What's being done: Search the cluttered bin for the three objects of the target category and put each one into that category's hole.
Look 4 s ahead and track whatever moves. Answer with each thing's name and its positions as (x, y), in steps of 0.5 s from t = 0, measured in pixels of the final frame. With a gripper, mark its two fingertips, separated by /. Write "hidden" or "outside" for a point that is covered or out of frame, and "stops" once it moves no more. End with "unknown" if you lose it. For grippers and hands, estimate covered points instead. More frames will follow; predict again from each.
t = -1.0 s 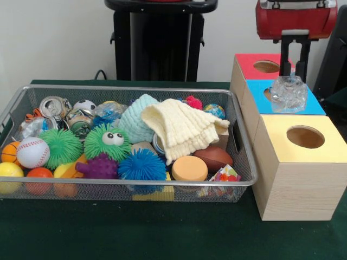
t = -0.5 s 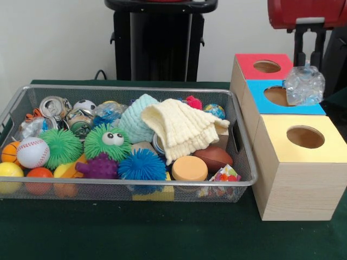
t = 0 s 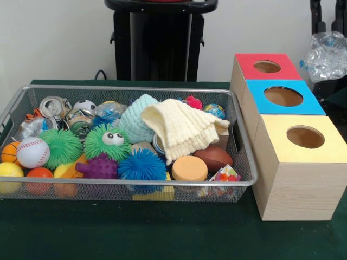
crushed clear plastic bottle: (327, 56) (326, 48) (322, 80) (322, 79) (315, 74) (288, 45) (271, 24) (275, 24) (276, 28)
gripper: (325, 48)/(322, 48) (325, 41)/(322, 41) (319, 71)/(316, 71) (319, 70)/(316, 71) (321, 69)/(318, 69) (286, 38)/(283, 38) (273, 21)/(271, 20) (277, 21)/(275, 21) (277, 27)/(276, 27)

